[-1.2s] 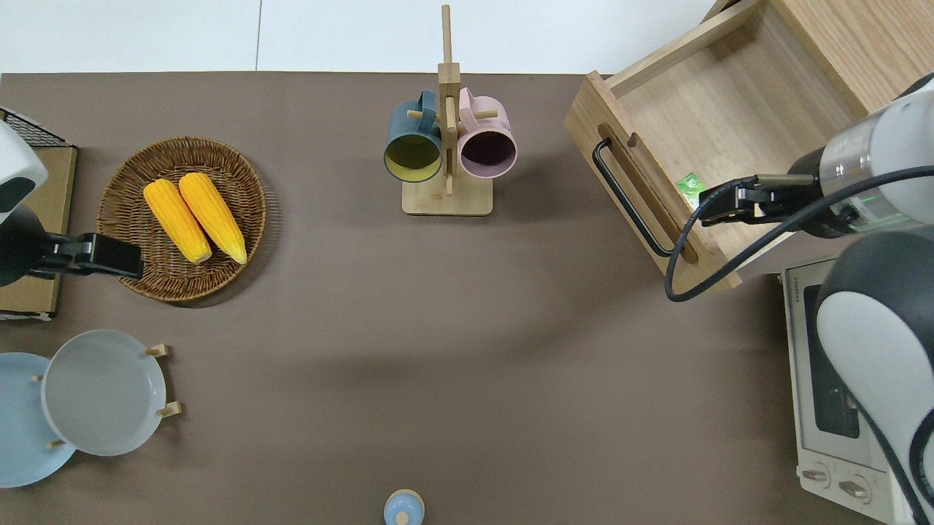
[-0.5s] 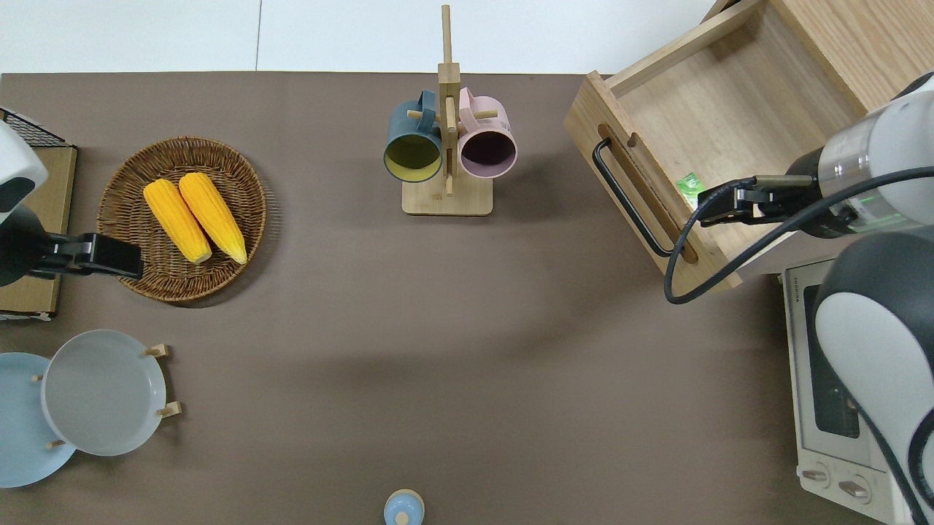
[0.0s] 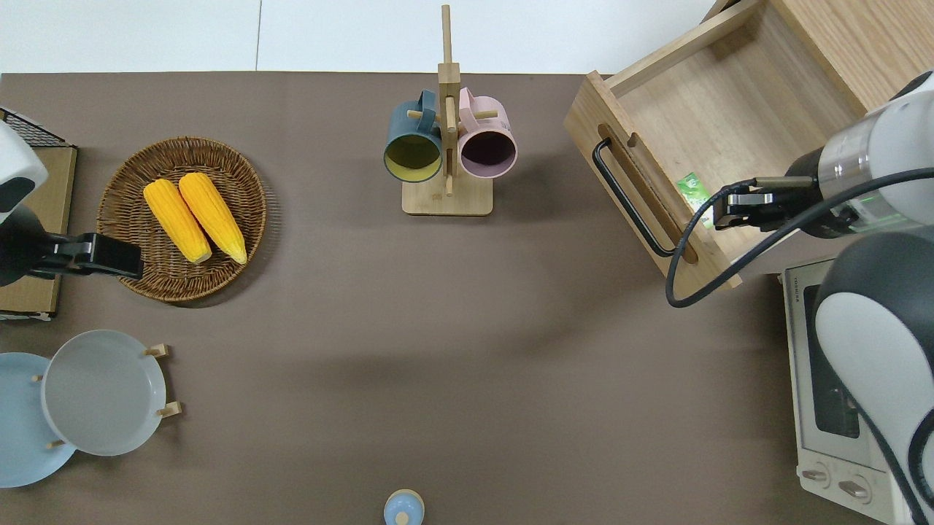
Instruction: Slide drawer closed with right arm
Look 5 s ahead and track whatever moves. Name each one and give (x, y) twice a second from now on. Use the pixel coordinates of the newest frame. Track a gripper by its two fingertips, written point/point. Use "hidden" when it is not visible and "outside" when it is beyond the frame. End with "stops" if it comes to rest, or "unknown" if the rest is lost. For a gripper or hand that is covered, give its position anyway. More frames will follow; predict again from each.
wooden drawer with black handle: (724, 143) (724, 143) (724, 143) (724, 143) (724, 143) (724, 143) (724, 143) (724, 143) (724, 143) (736, 136) (757, 124)
right gripper: (714, 201)/(715, 226) (720, 202)/(722, 226) (727, 204)/(730, 227) (723, 216)/(725, 238) (648, 240)/(649, 262) (595, 246)/(591, 265) (582, 234)/(578, 252) (596, 220)/(595, 236) (616, 205)/(620, 218) (640, 190)/(646, 203) (665, 175)/(671, 188)

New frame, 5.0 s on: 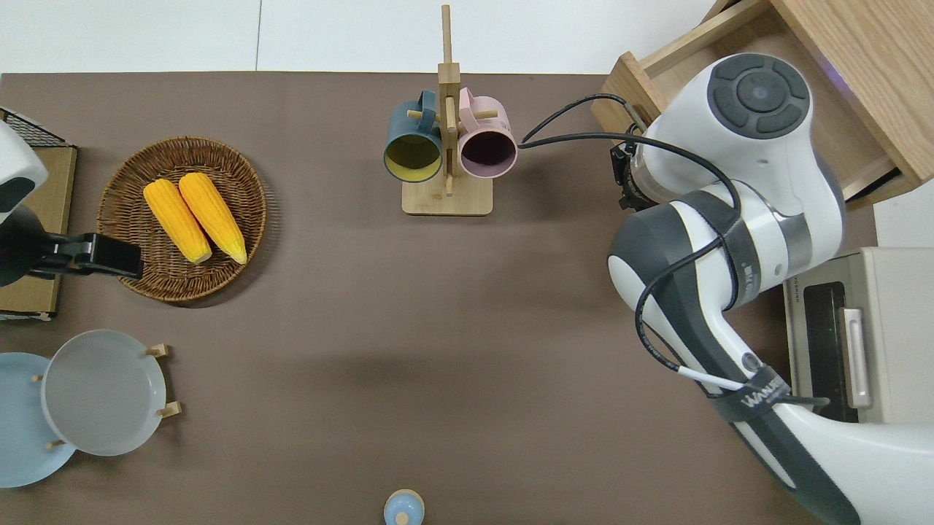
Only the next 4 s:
wooden drawer with black handle: (757, 124) (794, 102) (830, 81) (858, 65) (874, 55) stops
right gripper: (665, 175)/(671, 188) (702, 153)/(708, 166) (738, 132)/(744, 145) (767, 120)/(773, 134) (785, 115)/(791, 128) (767, 118)/(773, 132) (726, 136)/(730, 150) (693, 182)/(694, 199) (695, 216)/(696, 235)

